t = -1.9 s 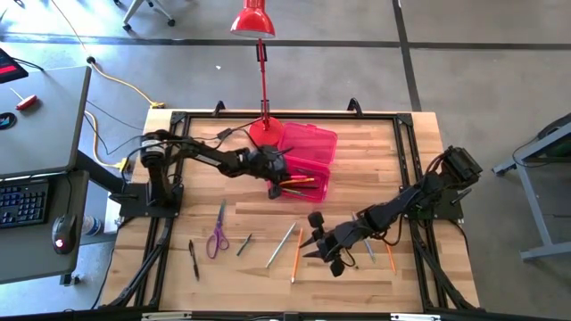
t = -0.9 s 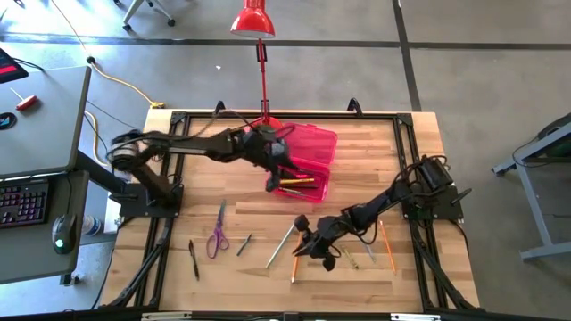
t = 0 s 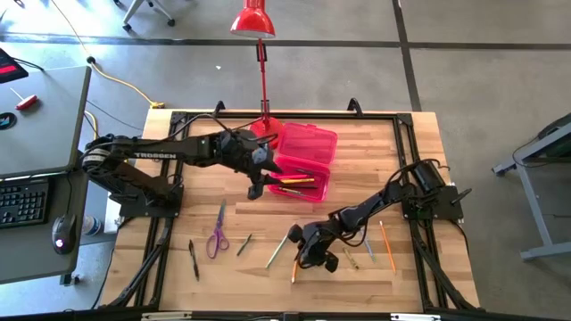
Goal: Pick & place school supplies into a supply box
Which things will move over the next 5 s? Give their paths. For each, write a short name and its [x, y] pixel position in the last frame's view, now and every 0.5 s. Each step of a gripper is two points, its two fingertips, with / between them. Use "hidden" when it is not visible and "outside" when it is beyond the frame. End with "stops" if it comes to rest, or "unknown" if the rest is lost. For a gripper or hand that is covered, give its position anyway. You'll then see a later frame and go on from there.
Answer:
orange pencil: [297, 255] [299, 258] [299, 259] [298, 261] hidden [302, 179] [302, 171] stops
robot's left gripper: [283, 173]/[282, 183] [283, 177]/[282, 187] [283, 177]/[282, 187] [285, 184]/[284, 194] [270, 193]/[269, 204] [260, 213]/[258, 226] [258, 210]/[257, 222] stops
robot's right gripper: [301, 265]/[297, 261] [303, 265]/[298, 262] [300, 266]/[296, 263] [294, 261]/[293, 260] [295, 204]/[295, 204] [296, 179]/[296, 179] [294, 175]/[295, 172] [281, 198]/[282, 193] [280, 246]/[277, 240] [284, 250]/[281, 245] [280, 248]/[280, 247]

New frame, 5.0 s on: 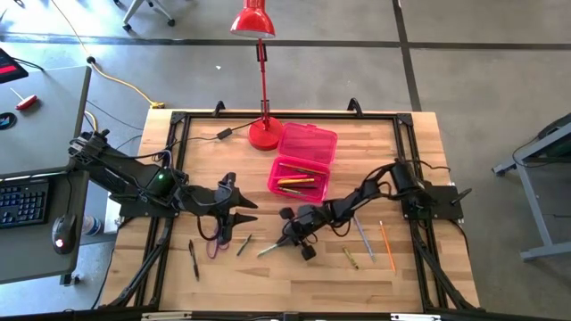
pale green pencil: [280, 243] hidden hidden hidden [300, 175] stops
light blue pencil: [364, 238] [364, 238] [364, 238] [364, 238] [364, 238] [364, 238] [365, 237] hidden hidden [302, 174] [302, 178]
orange pencil: [388, 247] [388, 247] [388, 247] [388, 247] [388, 247] [388, 247] [388, 247] [395, 243] [400, 241] stops
robot's right gripper: [280, 248]/[280, 247] [288, 190]/[288, 190] [303, 178]/[304, 177] [298, 178]/[299, 174] [307, 209]/[308, 203] [353, 221]/[356, 217] [354, 224]/[358, 220] [348, 221]/[349, 220] [309, 209]/[309, 209] [281, 164]/[281, 164] [285, 174]/[285, 174]

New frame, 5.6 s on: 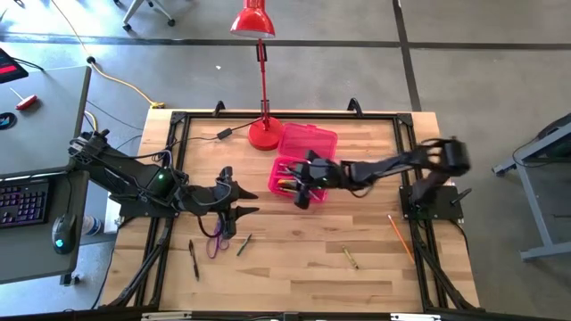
orange pencil: [401, 240] [401, 240] [401, 240] [400, 239] [394, 235] hidden [296, 183] stops
robot's left gripper: [257, 197]/[259, 209] [257, 197]/[259, 209] [260, 198]/[261, 210] [261, 197]/[262, 209] [261, 197]/[262, 209] [261, 197]/[262, 209] [259, 207]/[260, 219] [259, 224]/[257, 236] [256, 231]/[258, 240] [215, 229]/[223, 236] [208, 242]/[216, 248]
robot's right gripper: [285, 182]/[286, 176] [353, 213]/[355, 208] [397, 230]/[401, 226] [393, 229]/[397, 225] [364, 225]/[364, 225] [323, 201]/[323, 201] [286, 175]/[286, 175] [286, 172]/[286, 171] [285, 175]/[286, 171] [281, 193]/[282, 187] [281, 200]/[281, 194]

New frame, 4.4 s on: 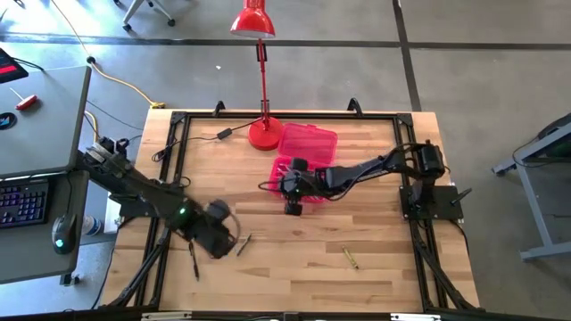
purple-handled scissors: hidden [218, 232] [218, 232] [218, 232] [218, 232] [228, 239] [263, 215] [290, 189] [299, 177] stops
green crayon: [244, 244] [244, 244] [244, 244] [244, 244] [244, 244] [244, 244] [261, 242] [278, 238] [294, 235] [308, 231] [319, 228]
robot's left gripper: [219, 226]/[226, 234] [210, 244]/[218, 250] [202, 241]/[210, 248] [204, 242]/[211, 249] [206, 243]/[213, 249] [214, 245]/[214, 245] [244, 219]/[244, 220] [279, 184]/[279, 185] [277, 174]/[277, 175] [282, 171]/[283, 173] [284, 170]/[285, 172]
robot's right gripper: [282, 189]/[283, 183] [281, 200]/[281, 194] [280, 200]/[281, 194] [280, 202]/[281, 196] [280, 202]/[281, 196] [278, 206]/[278, 199] [307, 212]/[308, 205] [318, 225]/[318, 218] [337, 240]/[338, 234] [343, 245]/[344, 239] [346, 252]/[348, 246]

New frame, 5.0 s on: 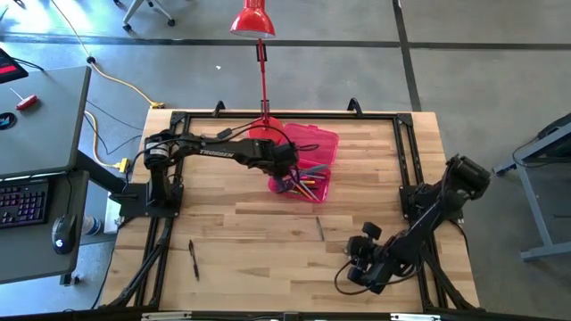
green crayon: [319, 228] [328, 226] [336, 224] [344, 223] [350, 221] [355, 220] [360, 220] hidden hidden hidden hidden
yellow crayon: [351, 258] hidden hidden hidden hidden hidden hidden [302, 188] stops
robot's left gripper: [284, 170]/[285, 172] [285, 170]/[288, 176] [288, 168]/[291, 174] [287, 164]/[289, 169] [286, 157]/[288, 162] stops
robot's right gripper: [346, 252]/[348, 246] [346, 253]/[348, 247] [346, 254]/[348, 249] [346, 250]/[346, 249] [321, 199]/[321, 199] [302, 185]/[302, 184] [302, 188]/[303, 184] [350, 201]/[354, 197] [354, 219]/[358, 216] [353, 211]/[356, 209] [349, 213]/[351, 210]

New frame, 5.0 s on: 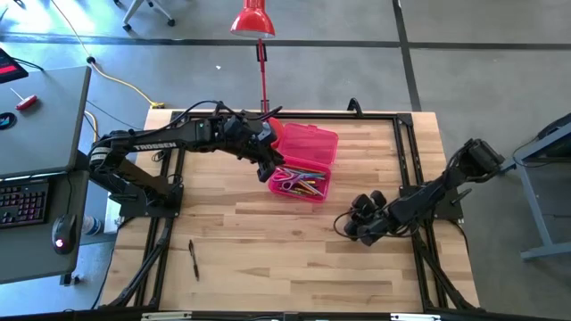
black pen: [194, 259] [194, 259] [194, 259] [194, 259] [194, 259] [194, 259] [194, 259] hidden hidden hidden [249, 218]
robot's left gripper: [282, 157]/[284, 162] [274, 176]/[276, 181] [253, 208]/[255, 214] [216, 219]/[221, 224] [202, 239]/[207, 242] [198, 243]/[203, 245] [189, 259]/[196, 259] [193, 273]/[200, 273] [196, 265]/[201, 265] [207, 258]/[209, 258] [239, 230]/[239, 230]
robot's right gripper: [349, 213]/[351, 210] [339, 218]/[339, 218] [302, 185]/[302, 185] [298, 187]/[298, 186] [298, 185]/[299, 182] [298, 191]/[299, 185] [302, 195]/[303, 189] [303, 195]/[304, 189] [302, 194]/[303, 189] [291, 199]/[291, 194] [293, 220]/[292, 214]

